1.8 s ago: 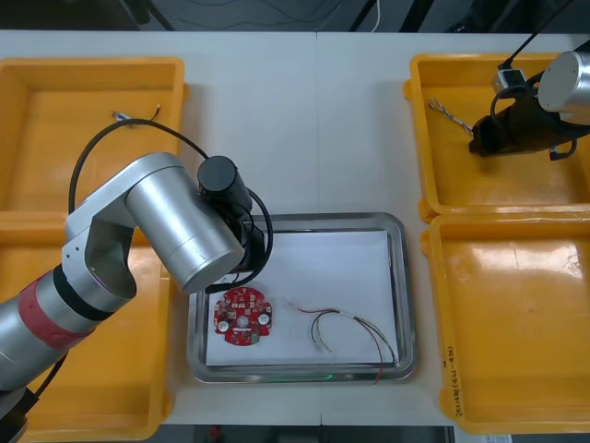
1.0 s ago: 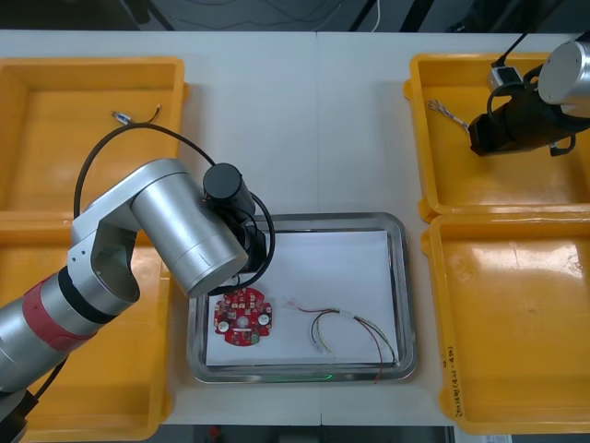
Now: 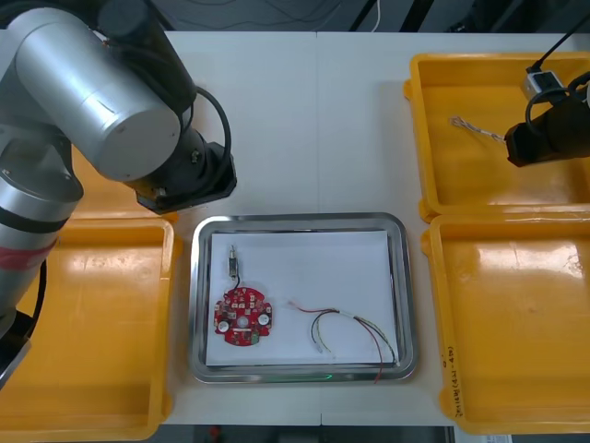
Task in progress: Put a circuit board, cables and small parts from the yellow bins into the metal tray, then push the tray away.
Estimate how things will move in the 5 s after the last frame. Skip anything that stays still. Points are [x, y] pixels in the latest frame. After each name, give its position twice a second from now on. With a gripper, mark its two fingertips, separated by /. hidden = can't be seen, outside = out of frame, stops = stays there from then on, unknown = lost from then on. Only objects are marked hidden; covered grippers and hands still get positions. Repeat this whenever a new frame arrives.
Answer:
grey twisted wire bundle: [495, 138] [501, 150] [494, 155] [494, 155] [494, 155] [494, 155] [494, 155] [494, 155] [494, 155] [495, 154] [503, 147]
blue solenoid with black lead: hidden hidden [132, 118] [132, 118] [132, 118] [132, 118] [132, 119] [129, 123] [125, 131] [112, 137] [92, 136]
robot's left gripper: [223, 194]/[191, 204] [174, 157]/[144, 171] [131, 135]/[104, 154] [120, 111]/[98, 132] [114, 100]/[95, 121] [124, 107]/[105, 125] [134, 117]/[115, 134] [131, 121]/[116, 135] [126, 127]/[120, 133] [112, 131]/[103, 135] [84, 134]/[74, 138]
robot's right gripper: [514, 157]/[514, 157] [519, 168]/[520, 168] [506, 170]/[532, 165] [513, 164]/[540, 158] [518, 137]/[544, 127] [493, 137]/[515, 124] [485, 154]/[504, 139] [484, 154]/[503, 140] [477, 155]/[496, 141] [481, 150]/[492, 141] [486, 142]/[486, 142]

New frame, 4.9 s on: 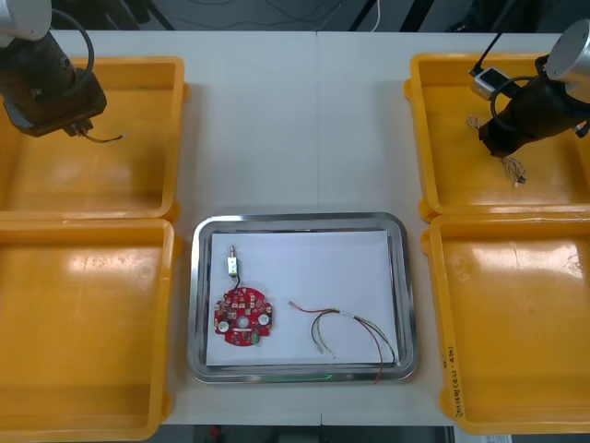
grey twisted wire bundle: [498, 150] [521, 132] [541, 114] [530, 110] [454, 151] [396, 205] [357, 253] [342, 269] [340, 272] [337, 273] [335, 275]
blue solenoid with black lead: [89, 133] [100, 148] [111, 162] [120, 165] [122, 166] stops
robot's left gripper: [88, 130]/[78, 134] [89, 146]/[78, 149] [113, 155]/[102, 157] [123, 156]/[111, 158] stops
robot's right gripper: [486, 144]/[486, 144] [501, 119]/[501, 118] [536, 109]/[537, 109] [529, 96]/[529, 96] [442, 138]/[442, 138] [372, 202]/[372, 201] [342, 262]/[342, 262] [332, 262]/[332, 262] [325, 271]/[325, 270] [325, 284]/[328, 257] [338, 282]/[344, 251]

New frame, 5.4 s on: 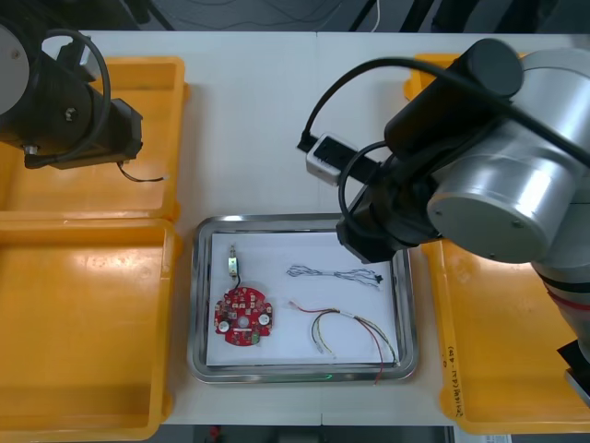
blue solenoid with black lead: [128, 167] [133, 167] [134, 167] [159, 183] [190, 203] [238, 239] [263, 260] [267, 264] stops
robot's left gripper: [130, 156]/[119, 158] [135, 156]/[124, 158] [136, 156]/[125, 158] [147, 163]/[136, 165] [191, 191]/[180, 192] [239, 230]/[228, 231] [263, 251]/[252, 252] [268, 252]/[256, 252] [276, 250]/[246, 251] [257, 228]/[225, 233] [185, 188]/[152, 199]
robot's right gripper: [348, 236]/[368, 208] [441, 178]/[472, 163] [538, 195]/[574, 188] [583, 235]/outside outside [582, 238]/outside [581, 238]/outside [581, 238]/outside [580, 238]/outside [580, 238]/outside [554, 239]/outside

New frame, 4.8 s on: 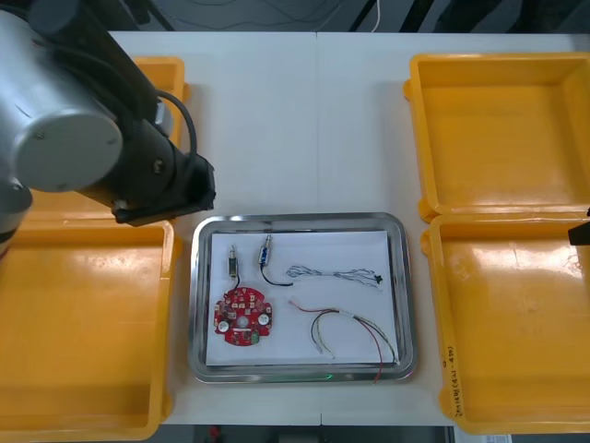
robot's left gripper: [210, 208]/[177, 217] [148, 167]/[115, 173] [78, 179]/[44, 188] [30, 224]/outside [13, 251]/outside stops
robot's right gripper: [570, 239]/outside [507, 236]/[539, 226] [435, 251]/[461, 231] [371, 286]/[391, 257] [304, 316]/[319, 283] [299, 343]/[305, 308] [303, 363]/[304, 327] [304, 378]/[303, 343] [299, 394]/[300, 359] [297, 393]/[299, 359] [297, 390]/[298, 356]

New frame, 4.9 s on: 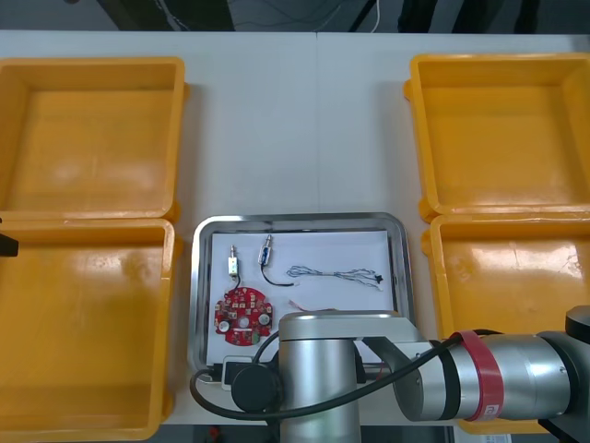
grey twisted wire bundle: [335, 275] [335, 275] [336, 273] [336, 271] [335, 257] [334, 229] [333, 202] [330, 178] [329, 160] [328, 143] [325, 130]
blue solenoid with black lead: [270, 262] [270, 262] [273, 259] [273, 256] [272, 243] [272, 217] [272, 190] [270, 168] [270, 151] [269, 133] [268, 119]
silver solenoid with black lead: [233, 268] [233, 268] [236, 263] [236, 261] [235, 248] [236, 221] [237, 195] [235, 172] [236, 152] [235, 134] [234, 120]
metal tray lined with paper: [301, 297] [301, 297] [302, 295] [303, 292] [303, 275] [303, 246] [302, 217] [299, 192] [298, 172] [297, 154] [294, 139]
red circuit board: [242, 317] [242, 317] [244, 312] [244, 310] [245, 296] [246, 267] [246, 238] [244, 213] [245, 192] [244, 173] [242, 158]
multicoloured wire harness: [347, 333] [347, 333] [348, 331] [347, 329] [346, 312] [345, 282] [344, 252] [340, 226] [338, 207] [336, 187] [333, 172]
robot's right gripper: [297, 390]/[298, 356] [297, 391]/[298, 357] [297, 378]/[297, 367] [296, 377]/[296, 366] [299, 357]/[299, 347] [300, 320]/[300, 311] [298, 288]/[298, 279] [295, 260]/[294, 253] [292, 238]/[292, 231] [290, 216]/[290, 210] [286, 198]/[286, 192]

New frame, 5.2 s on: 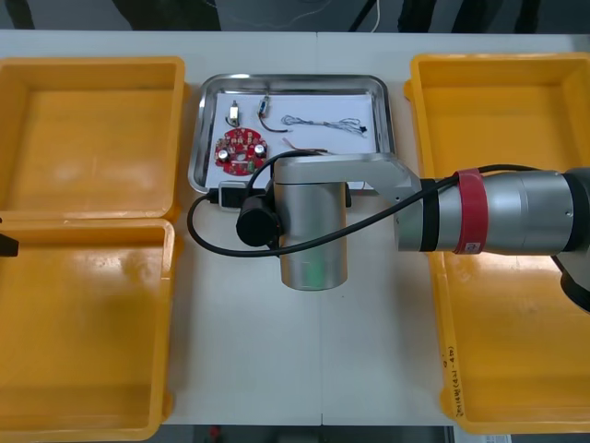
grey twisted wire bundle: [324, 125] [321, 115] [322, 110] [321, 107] [318, 102] [316, 98] stops
blue solenoid with black lead: [267, 114] [265, 104] [266, 99] [266, 96] [263, 93] [262, 90] stops
silver solenoid with black lead: [233, 114] [230, 104] [233, 99] [232, 96] [229, 93] [228, 91] stops
metal tray lined with paper: [293, 134] [289, 124] [290, 117] [289, 115] [287, 110] [287, 107] stops
red circuit board: [241, 152] [238, 142] [240, 135] [239, 132] [236, 128] stops
multicoloured wire harness: [332, 166] [328, 155] [329, 149] [328, 146] [326, 140] [325, 137] stops
robot's right gripper: [285, 194]/[285, 187] [280, 183]/[281, 176] [281, 175]/[282, 169] [280, 173]/[280, 167] [279, 165]/[279, 159] [279, 163]/[279, 156] [281, 175]/[280, 147] [281, 191]/[282, 161] [295, 210]/[304, 177] [341, 221]/[361, 188] [446, 201]/[478, 182]

